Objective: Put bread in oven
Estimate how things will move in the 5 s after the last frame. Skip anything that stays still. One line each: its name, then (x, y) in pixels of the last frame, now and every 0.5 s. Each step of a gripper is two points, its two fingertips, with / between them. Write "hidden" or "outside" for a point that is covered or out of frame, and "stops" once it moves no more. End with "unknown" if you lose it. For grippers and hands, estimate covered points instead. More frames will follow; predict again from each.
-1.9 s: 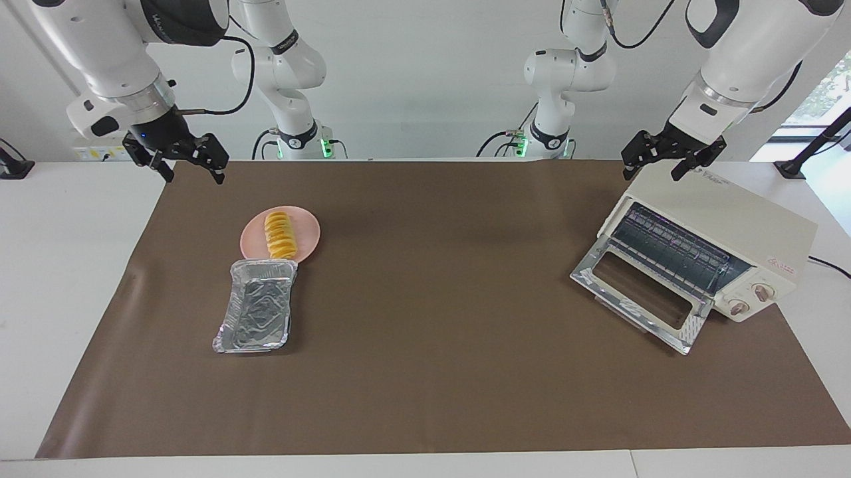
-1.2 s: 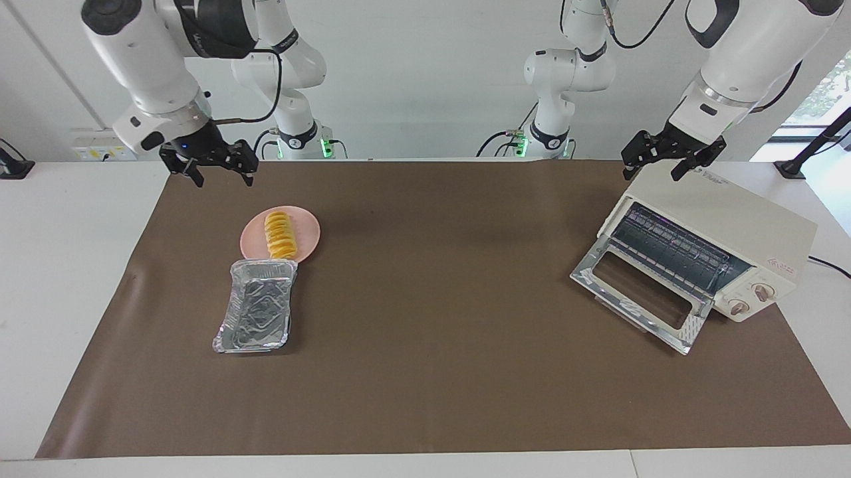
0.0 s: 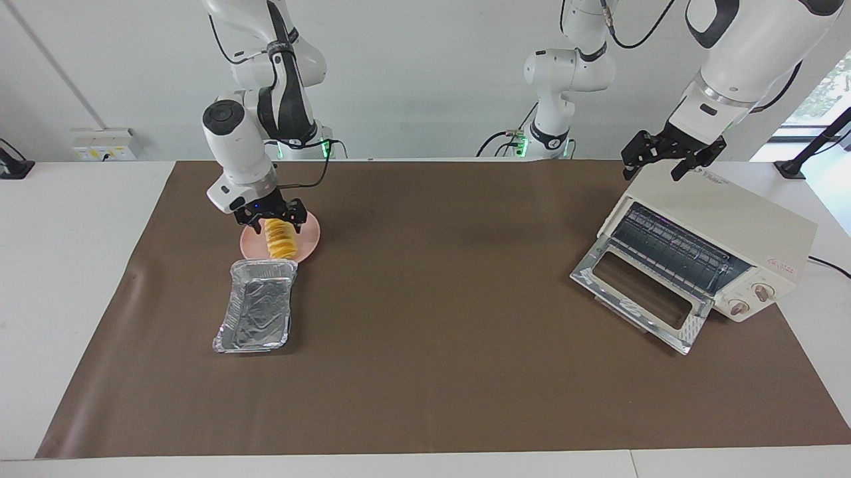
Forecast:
yellow ridged bread loaf: (281, 236) (281, 236) (281, 236) (282, 238) (261, 230) (244, 248) (244, 289) (260, 308) (274, 309) stops
robot's right gripper: (261, 232)/(297, 231) (264, 235)/(300, 228) (268, 238)/(301, 230) (276, 238)/(289, 236) (275, 223)/(280, 222) (237, 240)/(242, 240) (242, 290)/(246, 290) (259, 303)/(263, 303) (242, 304)/(275, 301) (207, 305)/(248, 299) (219, 303)/(250, 299)

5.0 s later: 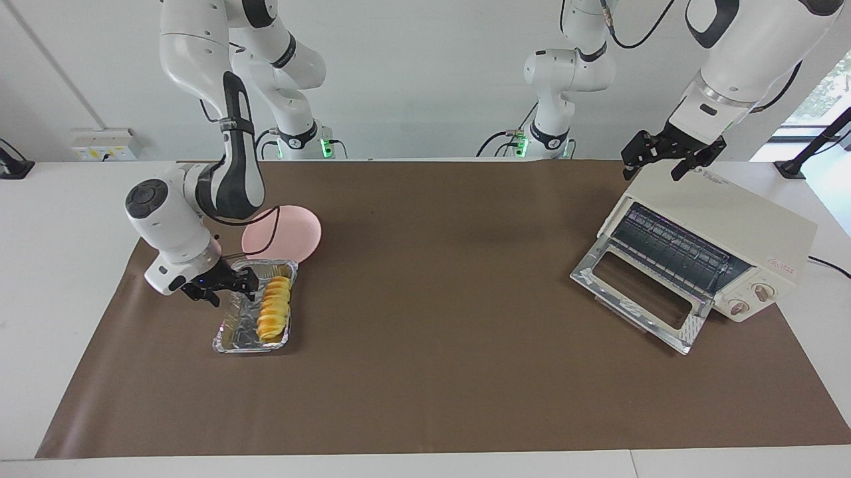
yellow ridged bread loaf: (274, 309) (275, 309) (307, 314) (382, 310) (448, 308) (454, 318) stops
aluminium foil tray: (257, 307) (259, 307) (290, 310) (367, 306) (436, 305) (445, 314) stops
robot's left gripper: (631, 176)/(675, 177) (631, 176)/(675, 177) (631, 176)/(675, 177) (631, 176)/(675, 177) (631, 176)/(675, 177) (631, 176)/(675, 177) (631, 176)/(675, 177) (625, 188)/(671, 189) (508, 249)/(554, 250) (399, 277)/(440, 279) (397, 298)/(435, 300)
robot's right gripper: (218, 304)/(251, 299) (232, 302)/(236, 301) (252, 308)/(252, 308) (343, 299)/(343, 299) (403, 301)/(404, 300) (413, 307)/(416, 307) (403, 303)/(433, 301) (308, 273)/(353, 273) (209, 189)/(259, 190) (187, 187)/(235, 189) (186, 187)/(234, 189)

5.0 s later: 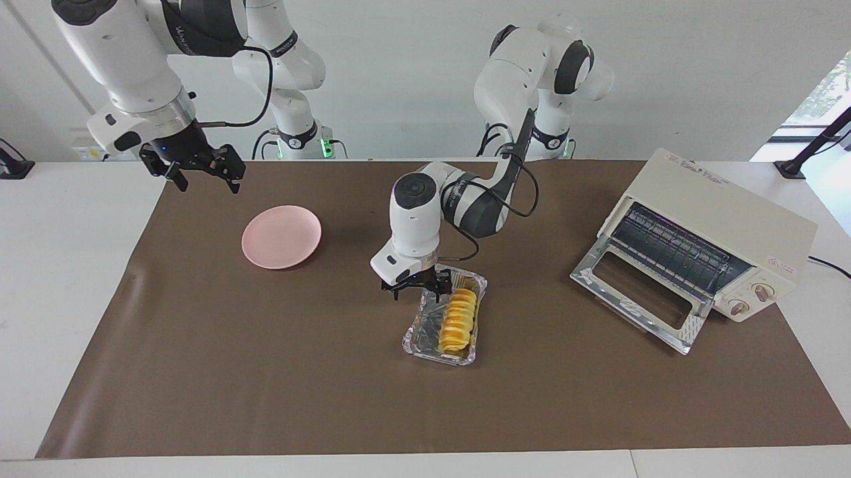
yellow ridged bread loaf: (459, 320) (459, 320) (452, 321) (491, 308) (558, 292) (626, 276) (650, 266) (654, 258) (666, 251) (673, 248) (680, 246)
aluminium foil tray: (445, 315) (445, 315) (442, 317) (485, 308) (557, 294) (630, 279) (654, 269) (657, 262) (667, 255) (674, 253) (680, 251)
robot's left gripper: (397, 298)/(435, 301) (398, 299)/(426, 301) (412, 301)/(414, 301) (443, 297)/(443, 297) (545, 276)/(545, 276) (610, 287)/(610, 286) (621, 290)/(621, 289) (618, 280)/(618, 279) (637, 270)/(637, 270) (640, 267)/(641, 266) (646, 261)/(646, 261)

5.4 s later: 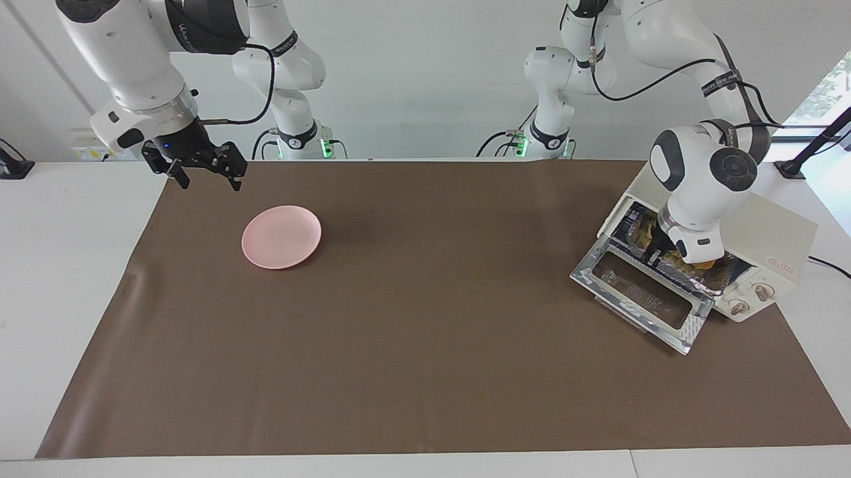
robot's left gripper: (647, 261)/(647, 260) (648, 261)/(649, 260) (642, 274)/(656, 252) (645, 277)/(664, 250) (652, 269)/(679, 242) (666, 207)/(704, 192) (679, 176)/(722, 169) (662, 166)/(706, 165) (653, 170)/(698, 171) stops

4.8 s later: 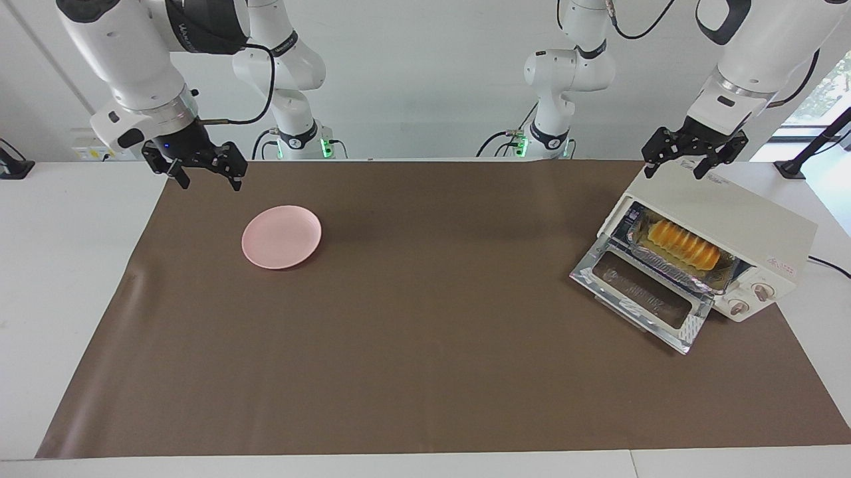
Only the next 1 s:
robot's left gripper: (652, 174)/(698, 175) (647, 176)/(692, 177) (635, 179)/(680, 181)

